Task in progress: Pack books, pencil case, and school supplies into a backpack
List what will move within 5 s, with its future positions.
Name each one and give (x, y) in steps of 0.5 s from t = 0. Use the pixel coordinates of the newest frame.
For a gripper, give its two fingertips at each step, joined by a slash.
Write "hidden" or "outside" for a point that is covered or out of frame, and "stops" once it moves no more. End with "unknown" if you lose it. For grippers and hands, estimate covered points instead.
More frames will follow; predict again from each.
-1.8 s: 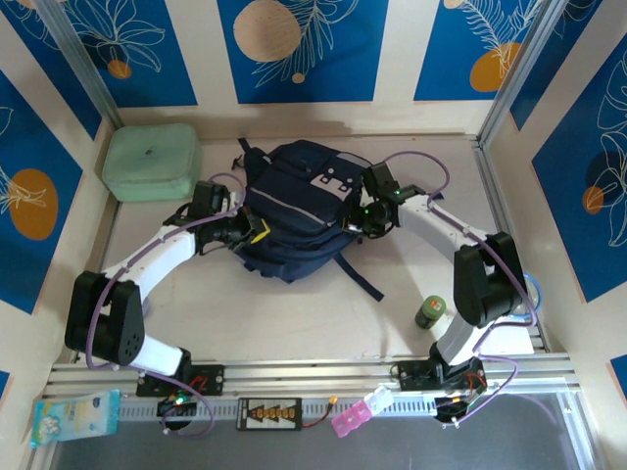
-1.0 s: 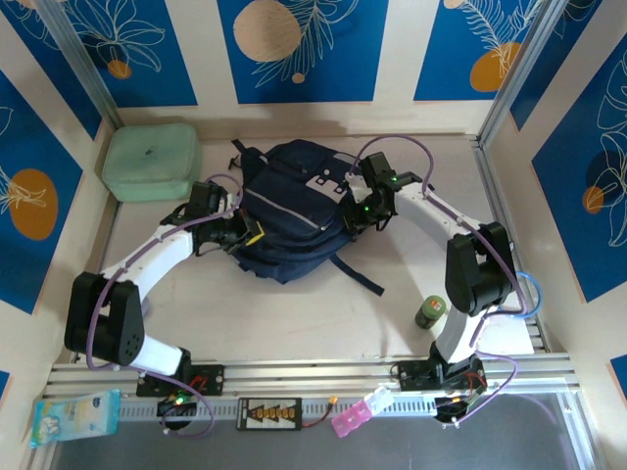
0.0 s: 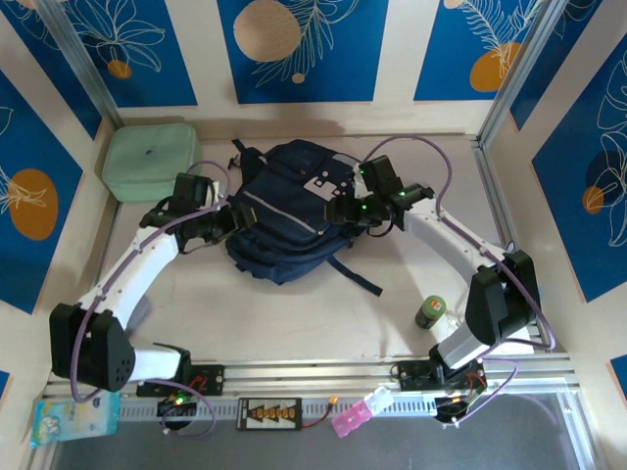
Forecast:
left gripper: (237, 235)/(255, 221) (244, 226)/(264, 212) (259, 231)/(277, 217) (261, 234)/(278, 220) (267, 227)/(283, 212) stops
right gripper: (331, 224)/(326, 214) (317, 223)/(312, 214) (310, 226)/(304, 217) (309, 229)/(303, 221) (319, 246)/(301, 243) (321, 249)/(302, 247) (315, 250)/(298, 248) (311, 251)/(291, 249) (312, 250)/(289, 247) (320, 244)/(302, 236) (325, 238)/(311, 228)

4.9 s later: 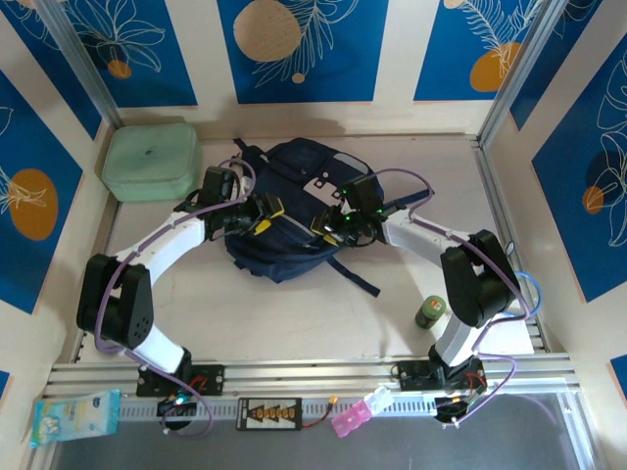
navy blue backpack: (299, 208) (296, 208) (292, 208) (289, 208) (289, 208) (292, 209) (307, 213) (324, 218) (332, 219) stops
left gripper: (267, 226)/(283, 211) (276, 233)/(288, 220) (284, 241)/(292, 229) (293, 248)/(297, 239) (295, 246)/(298, 238) (286, 249)/(289, 243) (301, 250)/(304, 245) (322, 250)/(326, 246) (327, 252)/(331, 248) (319, 254)/(323, 250) (312, 256)/(316, 252)
right gripper: (326, 239)/(312, 228) (322, 236)/(307, 226) (317, 233)/(303, 224) (312, 230)/(299, 222) (312, 230)/(300, 223) (318, 229)/(304, 220) (341, 232)/(330, 222) (367, 235)/(359, 226) (379, 237)/(372, 228) stops

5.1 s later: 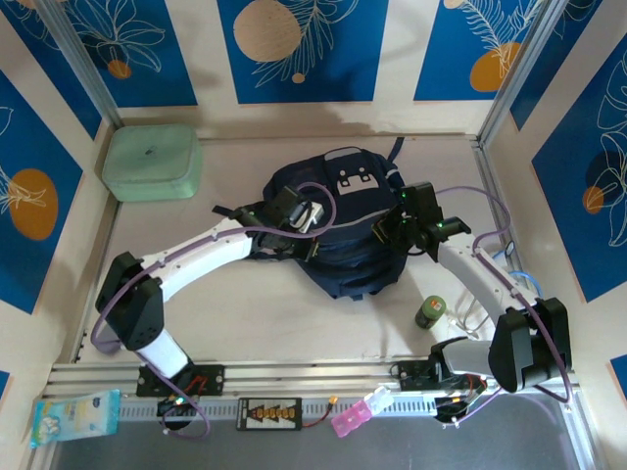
lavender pencil case: (122, 324) (122, 324) (122, 324) (122, 324) (122, 324) (122, 324) (128, 314) (169, 284) (203, 271) (201, 272) (202, 262)
left gripper: (311, 257)/(315, 253) (296, 252)/(301, 248) (270, 248)/(283, 238) (186, 276)/(206, 261) (141, 300)/(159, 279) (130, 312)/(148, 294) (138, 307)/(154, 290) (179, 281)/(194, 265) (210, 273)/(231, 257) (202, 286)/(227, 266) (194, 272)/(219, 252)
right gripper: (380, 239)/(373, 229) (381, 238)/(374, 228) (378, 232)/(369, 221) (376, 228)/(367, 218) (374, 224)/(364, 213) (372, 219)/(362, 207) (370, 219)/(360, 208) (369, 220)/(359, 208) (367, 221)/(357, 209) (362, 222)/(352, 209) (352, 225)/(342, 212)

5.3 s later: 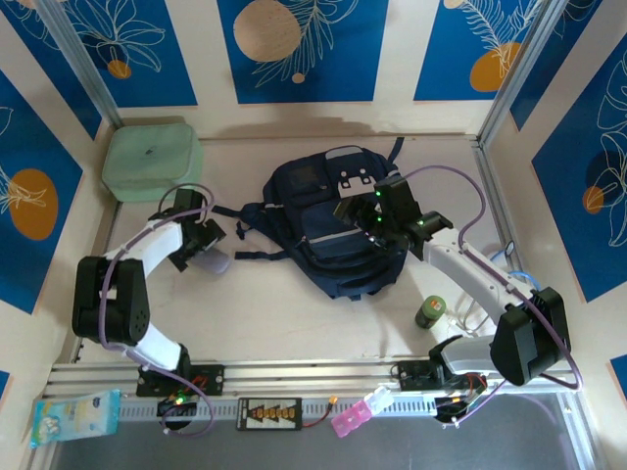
lavender pencil case: (203, 257) (203, 258) (204, 258) (211, 244) (231, 236) (252, 228) (272, 219) (359, 210) (417, 211) (425, 219) (423, 226)
left gripper: (189, 263)/(215, 244) (190, 261)/(213, 246) (192, 262)/(214, 247) (199, 248)/(219, 233) (213, 241)/(233, 220) (228, 234)/(247, 208) (242, 227)/(261, 195) (305, 246)/(321, 226) (344, 264)/(359, 254) (342, 259)/(354, 252) (334, 240)/(342, 235)
right gripper: (346, 226)/(335, 214) (346, 226)/(335, 214) (346, 226)/(335, 214) (341, 229)/(329, 217) (319, 232)/(310, 219) (297, 234)/(291, 221) (275, 237)/(271, 223) (356, 231)/(350, 218) (411, 232)/(404, 220) (418, 239)/(412, 228) (418, 244)/(411, 232)

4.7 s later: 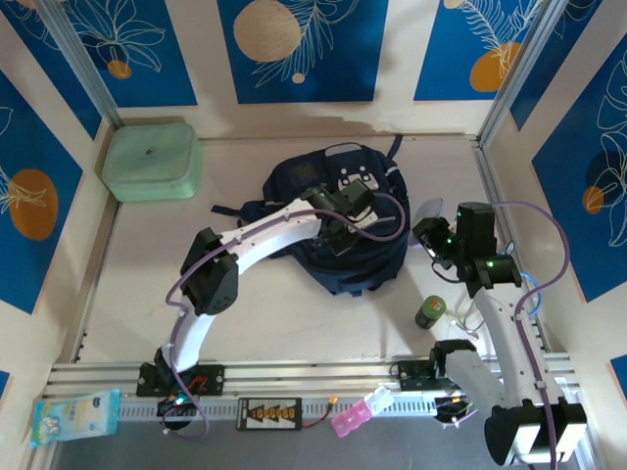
lavender pencil case: (426, 221) (421, 229) (394, 238) (379, 221) (369, 220) (360, 220) (348, 214) hidden hidden hidden hidden
left gripper: (341, 252)/(350, 246) (330, 232)/(336, 227) (339, 214)/(345, 211) (344, 212)/(350, 209) (345, 210)/(351, 206) (344, 209)/(350, 205) (345, 208)/(352, 204) (345, 209)/(354, 204) (308, 217)/(321, 209) (293, 227)/(308, 220) (296, 228)/(312, 220)
right gripper: (419, 241)/(412, 229) (416, 246)/(409, 234) (397, 256)/(387, 244) (378, 232)/(368, 218) (380, 228)/(368, 213) (374, 230)/(363, 215) (366, 222)/(356, 206) (386, 230)/(375, 217) (386, 242)/(376, 231) (369, 246)/(358, 234) (367, 248)/(357, 237)

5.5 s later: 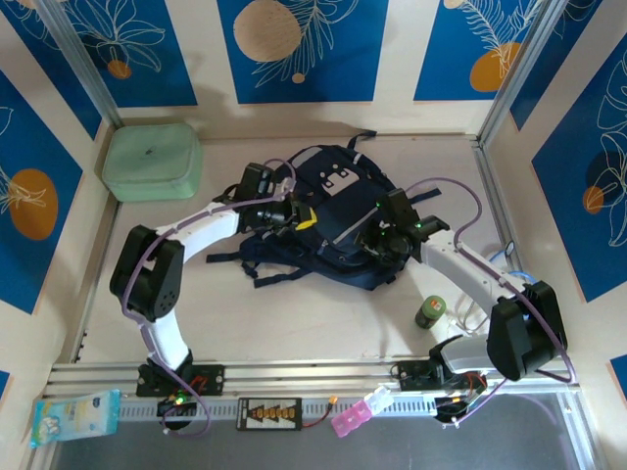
right gripper: (365, 251)/(357, 240) (338, 251)/(328, 239) (324, 262)/(316, 253) (334, 267)/(325, 259) (341, 270)/(333, 262) (335, 265)/(329, 260) (332, 262)/(327, 258) (356, 269)/(351, 265) (359, 264)/(354, 260) (362, 266)/(356, 261) (365, 267)/(358, 262)

